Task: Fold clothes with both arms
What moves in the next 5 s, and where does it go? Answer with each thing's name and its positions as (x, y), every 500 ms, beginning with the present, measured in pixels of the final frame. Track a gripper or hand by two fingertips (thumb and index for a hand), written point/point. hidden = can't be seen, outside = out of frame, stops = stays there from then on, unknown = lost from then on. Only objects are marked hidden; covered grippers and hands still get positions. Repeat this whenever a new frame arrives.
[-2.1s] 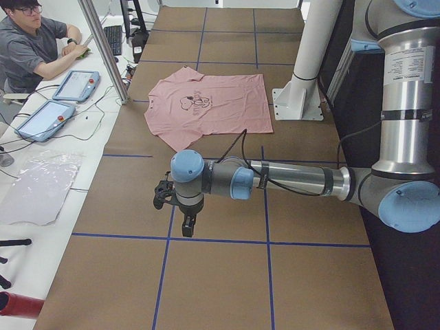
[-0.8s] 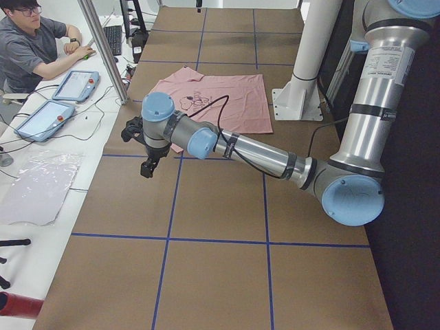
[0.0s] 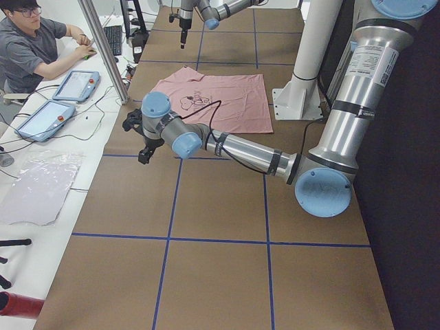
robot's left gripper: (147, 161)/(160, 145) (148, 162)/(161, 146) (148, 163)/(161, 147) (149, 163)/(162, 147) (149, 163)/(162, 146) (149, 162)/(161, 146) (149, 163)/(161, 146) (149, 163)/(161, 147) (149, 162)/(161, 146) (156, 153)/(163, 136) (176, 151)/(177, 136)
robot's right gripper: (182, 48)/(184, 43) (184, 64)/(186, 58) (183, 68)/(184, 62) (184, 69)/(185, 62) (185, 70)/(186, 65) (185, 68)/(185, 68) (183, 68)/(183, 68) (180, 81)/(180, 81) (176, 86)/(177, 82) (185, 79)/(187, 72) (194, 58)/(196, 50)

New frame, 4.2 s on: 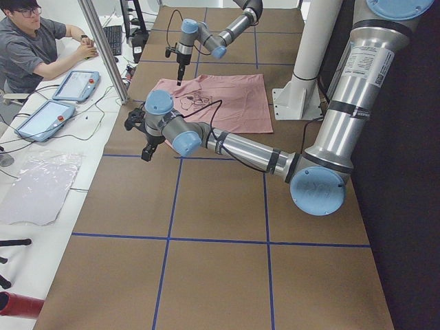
robot's left gripper: (149, 158)/(160, 142) (166, 150)/(169, 134) (179, 154)/(179, 139) (178, 157)/(178, 143) (178, 157)/(178, 144) (178, 156)/(178, 144) (178, 155)/(178, 148) (178, 146)/(178, 146) (184, 121)/(184, 120) (179, 109)/(179, 109) (175, 102)/(175, 102)
robot's right gripper: (179, 86)/(180, 80) (191, 67)/(193, 60) (196, 55)/(197, 47) stops

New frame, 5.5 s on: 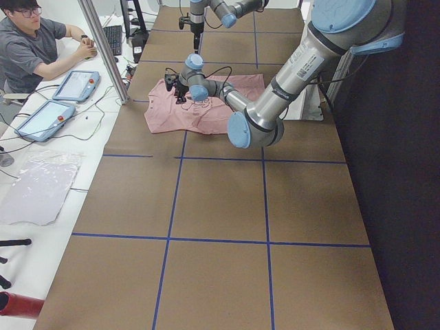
hand on the left: (92, 47)/(97, 50) (90, 47)/(95, 50) (89, 46)/(93, 49) (89, 46)/(93, 49) (88, 47)/(92, 50) (87, 50)/(91, 53) (85, 53)/(90, 55) (85, 55)/(89, 57) (85, 55)/(89, 57) (85, 55)/(89, 56) (82, 53)/(86, 53)
robot's left gripper: (177, 104)/(176, 97) (188, 104)/(185, 90) (207, 107)/(205, 94) (217, 112)/(215, 99) (219, 113)/(217, 100) (219, 114)/(217, 101) (219, 114)/(217, 101) (219, 114)/(217, 101) (223, 116)/(221, 103) (252, 122)/(248, 109) (270, 129)/(264, 117)
robot's right gripper: (196, 54)/(197, 46) (202, 55)/(203, 47) (222, 63)/(224, 55) (245, 73)/(246, 66) (255, 77)/(256, 70) (256, 78)/(257, 70) (256, 79)/(257, 72) (257, 76)/(257, 76) stops

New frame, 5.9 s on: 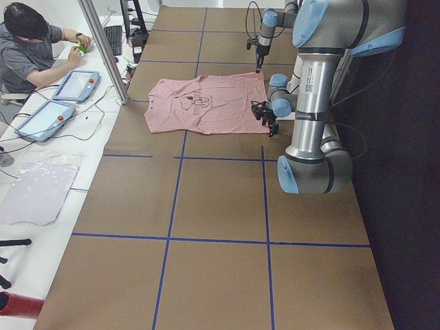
pink T-shirt: (208, 105) (208, 105) (208, 105) (210, 104) (214, 103) (217, 102) (220, 101) (222, 102) (215, 103) (210, 104) (206, 105)
robot's left gripper: (270, 137)/(264, 126) (269, 136)/(264, 128) (267, 132)/(265, 128) (266, 130)/(265, 129) (266, 125)/(266, 124) (276, 110)/(275, 110) (286, 103)/(286, 103) (277, 102)/(277, 102) (241, 108)/(241, 108) (206, 117)/(206, 117) (186, 129)/(186, 129)
robot's right gripper: (257, 73)/(257, 73) (257, 73)/(257, 73) (256, 72)/(256, 72) (255, 72)/(255, 72) (255, 71)/(255, 71) (265, 66)/(265, 66) (281, 59)/(281, 59) (263, 56)/(263, 56) (233, 58)/(233, 58) (205, 61)/(205, 61) (189, 65)/(189, 65)

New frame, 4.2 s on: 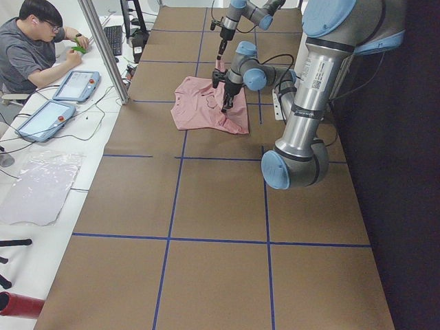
pink T-shirt: (212, 104) (208, 105) (204, 105) (203, 106) (203, 107) (203, 107) (203, 107) (203, 107) (203, 107) (206, 105) (215, 101)
robot's left gripper: (223, 112)/(223, 112) (194, 124)/(194, 123) (182, 130)/(182, 130) (181, 128)/(181, 127) (181, 129)/(181, 121) (186, 120)/(186, 107) (189, 115)/(188, 102) (191, 112)/(190, 99) stops
robot's right gripper: (218, 60)/(218, 60) (196, 62)/(196, 62) (185, 67)/(185, 67) (183, 67)/(183, 67) (184, 68)/(185, 65) (200, 67)/(202, 61) (223, 77)/(225, 71) (225, 79)/(227, 73) (225, 78)/(225, 76) (229, 76)/(229, 76) (256, 73)/(256, 73)

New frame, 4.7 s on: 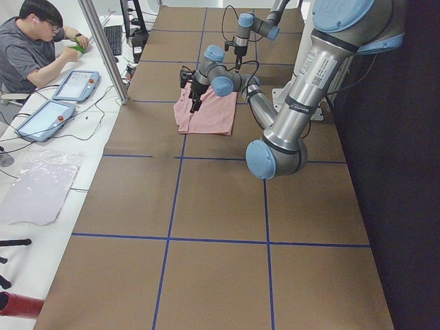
pink T-shirt: (207, 105) (218, 100) (229, 95) (231, 94) (231, 94) (231, 94) (231, 94) (230, 95) (226, 97) (221, 98) (213, 100)
robot's left gripper: (192, 113)/(190, 99) (193, 113)/(192, 99) (202, 113)/(201, 100) (232, 116)/(227, 104) (239, 123)/(233, 113) (239, 127)/(233, 118) (238, 127)/(234, 121) (236, 125)/(236, 125) (221, 123)/(221, 123) (197, 121)/(197, 121) (178, 114)/(178, 114)
robot's right gripper: (235, 75)/(235, 75) (265, 73)/(265, 73) (272, 70)/(271, 68) (249, 59)/(250, 55) (245, 57)/(245, 54) (244, 57)/(245, 54) (243, 57)/(244, 54) (243, 57)/(244, 54) (242, 58)/(244, 55) stops

